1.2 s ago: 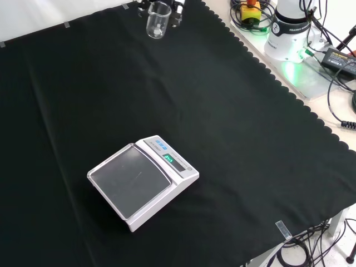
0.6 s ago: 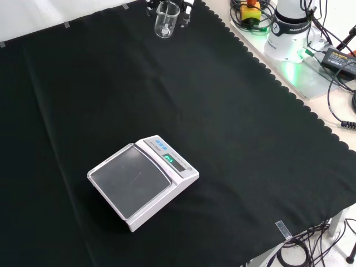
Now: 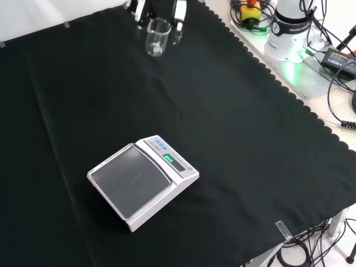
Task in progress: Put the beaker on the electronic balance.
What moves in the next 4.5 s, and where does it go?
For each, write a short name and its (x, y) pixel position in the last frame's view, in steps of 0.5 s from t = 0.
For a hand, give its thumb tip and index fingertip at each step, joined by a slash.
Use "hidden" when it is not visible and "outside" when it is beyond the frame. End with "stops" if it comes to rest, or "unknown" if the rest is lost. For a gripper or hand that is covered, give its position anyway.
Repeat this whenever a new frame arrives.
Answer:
clear glass beaker: (157, 37) (141, 71) (120, 105) (115, 134) (124, 154) (129, 163) (131, 166) (133, 169) stops
five-fingered robot hand: (176, 41)/(141, 32) (159, 73)/(123, 68) (139, 105)/(101, 103) (133, 133)/(98, 136) (140, 151)/(108, 159) (145, 159)/(112, 168) (147, 161)/(108, 171) (149, 162)/(105, 175) (125, 137)/(59, 144) (93, 92)/(16, 86)

